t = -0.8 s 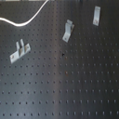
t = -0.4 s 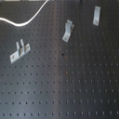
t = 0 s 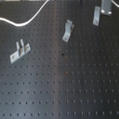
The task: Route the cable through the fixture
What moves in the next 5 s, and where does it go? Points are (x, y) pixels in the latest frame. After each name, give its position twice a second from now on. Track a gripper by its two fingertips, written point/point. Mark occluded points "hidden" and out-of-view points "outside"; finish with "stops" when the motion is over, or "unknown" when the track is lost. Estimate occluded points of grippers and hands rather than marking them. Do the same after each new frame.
white cable: (31, 20) (36, 14) (42, 7) (44, 5) (42, 7) (44, 5) (44, 5) (45, 4) (46, 2) (46, 2) (47, 2)
robot gripper: outside outside outside outside outside outside outside outside (107, 4)/(109, 4) (104, 5)/(106, 4) (101, 4)/(103, 3)

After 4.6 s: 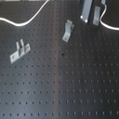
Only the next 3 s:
robot gripper: (103, 5)/(105, 4) (100, 3)/(102, 3) (97, 2)/(99, 1) (94, 2)/(96, 2) (91, 4)/(93, 3) (88, 5)/(90, 4) (86, 6)/(88, 5)

